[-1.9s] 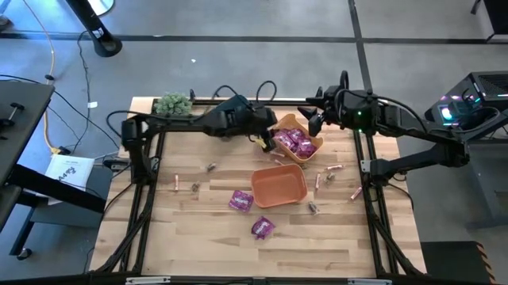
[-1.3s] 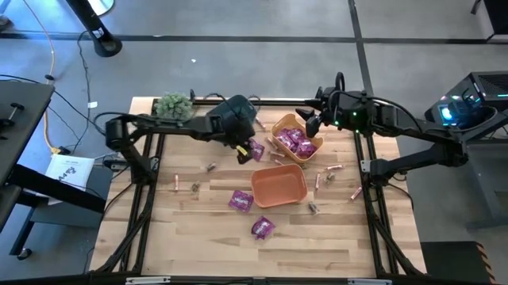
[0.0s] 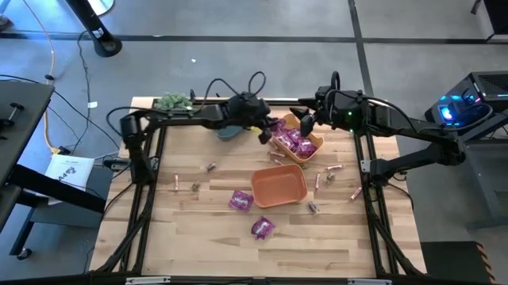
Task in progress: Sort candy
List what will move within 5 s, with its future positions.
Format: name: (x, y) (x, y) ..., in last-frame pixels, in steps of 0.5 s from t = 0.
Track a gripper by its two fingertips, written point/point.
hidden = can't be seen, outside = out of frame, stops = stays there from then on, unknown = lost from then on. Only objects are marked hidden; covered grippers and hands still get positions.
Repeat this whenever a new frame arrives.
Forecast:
purple candy packet: (276, 126) (285, 135) (287, 136) (287, 136) (287, 136) (287, 136) (287, 136) (287, 136) (287, 136) (287, 136) hidden
purple candy packet: (241, 201) (241, 201) (241, 201) (241, 201) (241, 199) (235, 197) (232, 196) (232, 196) (232, 196) (232, 196) hidden
robot's left gripper: (276, 124)/(276, 124) (280, 125)/(283, 131) (245, 165)/(245, 174) (239, 189)/(237, 198) (238, 194)/(237, 199) (226, 189)/(226, 189) (221, 173)/(221, 173) (214, 151)/(214, 151) (217, 154)/(217, 154) (215, 147)/(215, 147) (148, 100)/(148, 100)
robot's right gripper: (291, 108)/(299, 101) (291, 108)/(299, 101) (292, 111)/(300, 104) (292, 111)/(300, 104) (292, 112)/(300, 105) (292, 111)/(299, 105) (247, 163)/(249, 154) (235, 193)/(235, 182) (224, 200)/(223, 189) (236, 197)/(236, 187) (238, 167)/(238, 167)

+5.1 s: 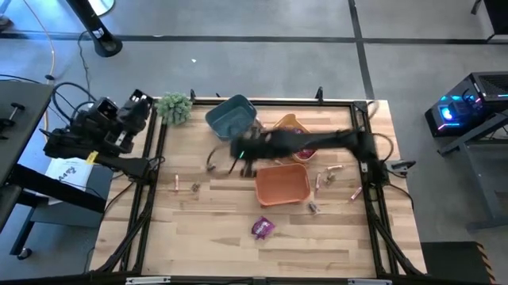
purple candy packet: (263, 228) (263, 228) (263, 228) (263, 228) (263, 228) hidden (280, 143) (289, 141) (294, 141) stops
salmon plastic bin: (283, 184) (283, 184) (283, 184) (283, 184) (283, 184) (283, 184) (281, 177) (280, 172) (280, 172) (274, 172) (259, 171)
robot's left gripper: (148, 101)/(148, 101) (176, 113)/(176, 113) (184, 115)/(184, 115) (225, 138)/(226, 145) (224, 135)/(227, 145) (225, 140)/(228, 149) (220, 128)/(223, 137) (219, 124)/(223, 133) (227, 131)/(232, 138) (235, 144)/(239, 152) (227, 128)/(233, 135)
robot's right gripper: (243, 151)/(243, 150) (296, 127)/(297, 127) (285, 149)/(292, 141) (274, 201)/(274, 187) (270, 232)/(264, 219) (269, 229)/(264, 220) (272, 171)/(272, 170) (304, 133)/(306, 131) (294, 142)/(300, 134) (315, 170)/(315, 169) (301, 173)/(301, 173)

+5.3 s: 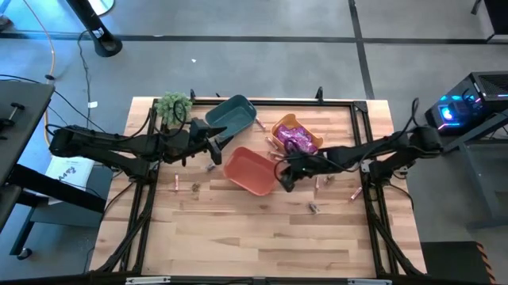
brown wrapped candy: (330, 177) hidden hidden hidden hidden hidden hidden (253, 163) (242, 166) stops
robot's right gripper: (280, 174)/(280, 173) (316, 182)/(317, 179) (330, 180)/(340, 178) (325, 179)/(335, 175) (321, 178)/(327, 170) (319, 177)/(320, 176) (262, 164)/(263, 161) (252, 162)/(257, 153) (292, 168)/(296, 159) (301, 168)/(309, 163) (301, 167)/(306, 164)

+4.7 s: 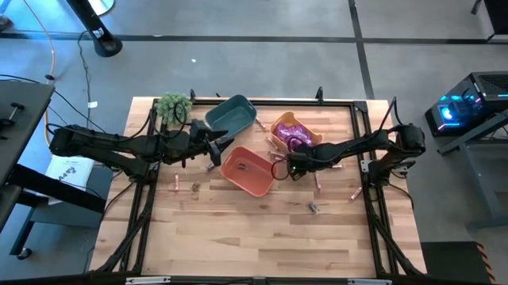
brown wrapped candy: (314, 208) (314, 208) (314, 208) hidden hidden hidden hidden hidden hidden (252, 164) (252, 164)
brown wrapped candy: (195, 187) (195, 187) (195, 187) (195, 187) (195, 187) (195, 187) (195, 187) hidden hidden hidden (230, 169)
robot's left gripper: (228, 132)/(234, 139) (228, 132)/(234, 139) (228, 132)/(234, 139) (228, 132)/(234, 139) (230, 136)/(235, 142) (231, 137)/(236, 143) (210, 179)/(214, 184) (187, 187)/(192, 189) (189, 185)/(194, 188) (195, 188)/(199, 190) (222, 173)/(222, 173)
robot's right gripper: (300, 166)/(308, 161) (302, 173)/(303, 172) (259, 161)/(260, 159) (261, 173)/(267, 163) (311, 209)/(320, 200) (310, 210)/(317, 205) (298, 196)/(298, 196) (265, 172)/(265, 172) (256, 172)/(259, 167) (255, 173)/(259, 167) (256, 163)/(259, 156)

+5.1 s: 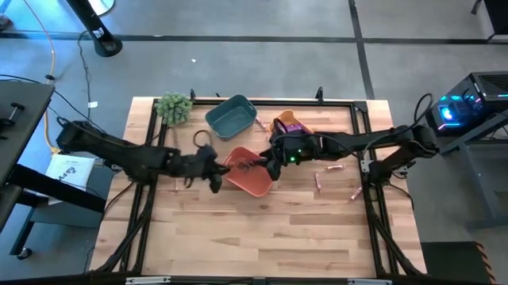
salmon plastic bin: (249, 171) (249, 171) (249, 171) (249, 171) (249, 171) (249, 171) (249, 171) (249, 171) (244, 174) (235, 179) (234, 180)
brown wrapped candy: (242, 166) (242, 166) (242, 166) (242, 166) (242, 166) (242, 166) (242, 166) (242, 166) (239, 168) (233, 172) (232, 172)
brown wrapped candy: (248, 165) (248, 165) (248, 165) (248, 165) (248, 165) (248, 165) (248, 165) (248, 165) (244, 168) (237, 173) (236, 173)
brown wrapped candy: (252, 164) (252, 164) (252, 164) (252, 164) (252, 164) (252, 164) (252, 164) (252, 164) (249, 168) (243, 174) (243, 175)
brown wrapped candy: (230, 169) (239, 172) (248, 175) (253, 177) (253, 177) (253, 177) (253, 177) (253, 177) (248, 179) (241, 184) (240, 185)
brown wrapped candy: hidden hidden hidden hidden (221, 158) (232, 168) (242, 176) (243, 180) (238, 180) (229, 182) (228, 182)
robot's left gripper: (229, 170)/(229, 170) (234, 167)/(239, 176) (204, 162)/(212, 171) (208, 169)/(212, 173) (206, 163)/(208, 165) (232, 167)/(235, 173) (238, 122)/(245, 132) (247, 140)/(247, 140) (229, 136)/(229, 136) (194, 125)/(194, 125) (207, 144)/(207, 144)
robot's right gripper: (257, 162)/(260, 156) (257, 160)/(261, 154) (258, 156)/(262, 150) (260, 155)/(264, 149) (306, 156)/(312, 152) (294, 153)/(300, 150) (292, 147)/(299, 144) (288, 153)/(289, 152) (277, 165)/(277, 165) (262, 162)/(262, 162) (275, 138)/(275, 138)

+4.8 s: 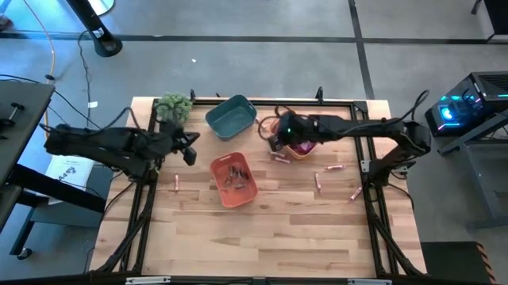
purple candy packet: hidden hidden hidden hidden hidden (283, 131) (283, 131) (283, 131) (283, 131) hidden (306, 119)
yellow plastic bin: (295, 135) (295, 135) (295, 135) (295, 135) (295, 135) (295, 135) (295, 135) (295, 135) (295, 135) (304, 129) (316, 122)
pink candy roll: (176, 183) (176, 183) hidden hidden hidden (204, 157) (211, 150) (223, 140) (235, 130) stops
robot's left gripper: (199, 134)/(199, 134) (201, 161)/(201, 161) (185, 178)/(186, 178) (174, 182)/(178, 182) (177, 182)/(182, 182) (196, 178)/(197, 177) (221, 130)/(222, 130) (230, 115)/(236, 118) (240, 109)/(246, 113) (224, 103)/(229, 108) (218, 110)/(224, 116)
robot's right gripper: (278, 137)/(278, 137) (277, 146)/(277, 146) (276, 145)/(276, 145) (275, 147)/(275, 147) (275, 147)/(275, 147) (276, 146)/(276, 146) (283, 131)/(283, 131) (281, 136)/(281, 136) (271, 156)/(274, 154) (282, 140)/(282, 140) (309, 138)/(309, 138)

